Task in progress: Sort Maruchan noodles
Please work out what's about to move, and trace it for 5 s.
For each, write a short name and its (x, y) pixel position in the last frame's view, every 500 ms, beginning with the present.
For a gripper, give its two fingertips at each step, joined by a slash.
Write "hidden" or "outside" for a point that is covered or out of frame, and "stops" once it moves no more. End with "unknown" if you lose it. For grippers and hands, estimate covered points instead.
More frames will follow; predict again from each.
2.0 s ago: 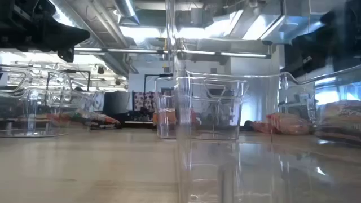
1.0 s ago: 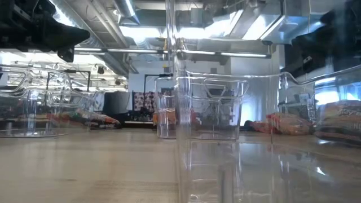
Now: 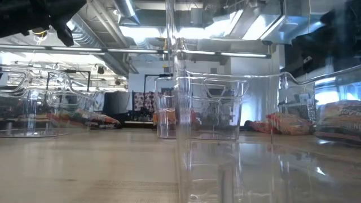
robot's left gripper: outside outside (108, 24)/(108, 24) (34, 7)/(34, 7) outside (56, 38)/(59, 22) (74, 55)/(86, 35) (13, 6)/outside outside outside outside

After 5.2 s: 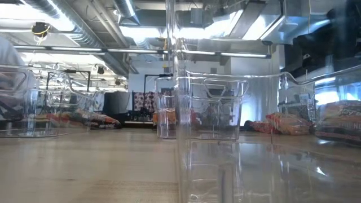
orange Maruchan noodle packet: hidden hidden hidden (33, 48) (85, 27) (81, 44) (65, 64) (59, 84) (53, 103) (53, 106) (52, 108)
robot's left gripper: outside outside outside outside (81, 18)/(81, 18) (71, 43)/(71, 43) (54, 63)/(54, 63) (44, 82)/(44, 82) (51, 98)/(48, 98) (56, 91)/(51, 91) (117, 57)/(117, 54)
robot's right gripper: (302, 35)/(301, 36) (301, 35)/(300, 36) (301, 36)/(300, 36) (301, 36)/(300, 36) (298, 37)/(297, 38) (297, 38)/(296, 39) (295, 46)/(294, 46) (294, 50)/(293, 51) (294, 50)/(293, 51) (294, 50)/(293, 51) (290, 45)/(289, 46)

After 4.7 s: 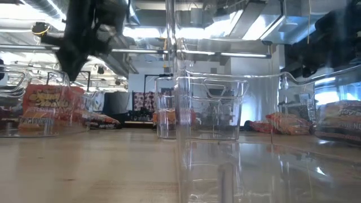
robot's left gripper: (73, 80)/(69, 80) (139, 43)/(139, 38) (171, 16)/(170, 8) (181, 27)/(180, 18) (182, 32)/(181, 25) (183, 29)/(182, 21) (183, 28)/(182, 20) (183, 29)/(182, 21) (184, 28)/(183, 20) (191, 16)/(191, 6) (199, 16)/outside
robot's right gripper: (292, 49)/(291, 50) (295, 25)/(294, 26) outside outside outside outside outside outside outside outside outside

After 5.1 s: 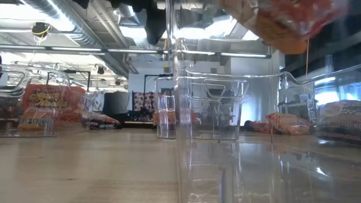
orange Maruchan noodle packet: (283, 10) (244, 26) (238, 20) (235, 19) (220, 9) (215, 5) (219, 1) (222, 1) (224, 7) (224, 13) (224, 16)
robot's left gripper: (201, 15)/outside (225, 13)/outside (229, 29)/outside (227, 18)/(230, 0) (204, 11)/outside outside outside outside outside outside (212, 6)/outside
robot's right gripper: outside (252, 7)/(251, 7) outside outside (287, 15)/(276, 33) outside/(251, 24) outside/(226, 13) outside outside/(212, 4) (217, 17)/(214, 31) (217, 22)/(214, 35)

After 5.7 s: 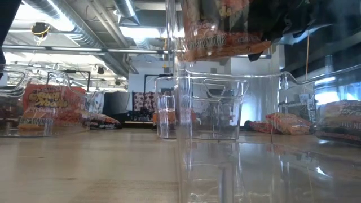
orange Maruchan noodle packet: (223, 20) (172, 16) (121, 11) (90, 39) (63, 76) (43, 101) (36, 107) stops
robot's left gripper: (211, 41)/(216, 21) (200, 35)/(201, 25) (126, 16)/(125, 10) (49, 48)/(48, 45) (48, 87)/(48, 87) (47, 107)/(46, 108) (52, 91)/(52, 94) (69, 75)/(70, 76) (136, 36)/(136, 23) (145, 69)/(147, 63) (150, 71)/(152, 65)
robot's right gripper: (216, 20)/(214, 34) outside/(215, 23) outside/(241, 15) (254, 7)/(240, 35) (251, 8)/(239, 36) (254, 6)/(240, 36) (253, 2)/(240, 34) (255, 1)/(240, 33) (273, 11)/(262, 39) (268, 75)/(278, 79) (276, 104)/(289, 103)

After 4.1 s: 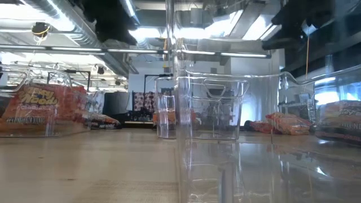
orange Maruchan noodle packet: (289, 124) (289, 124) (289, 124) (288, 125) (283, 125) (278, 125) (271, 127) stops
robot's left gripper: (138, 43)/(138, 32) (147, 71)/(149, 65) (150, 70)/(152, 64) (154, 62)/(156, 54) (155, 61)/(157, 53) (155, 61)/(157, 53) (154, 59)/(156, 51) (155, 58)/(157, 50) stops
robot's right gripper: (272, 19)/(265, 42) (269, 82)/(280, 84) (279, 110)/(292, 108) (277, 120)/(290, 121) (255, 112)/(265, 119) (277, 108)/(289, 108) (278, 114)/(291, 123) (252, 96)/(260, 103) (255, 116)/(259, 126) (262, 121)/(264, 129) (263, 125)/(263, 125)

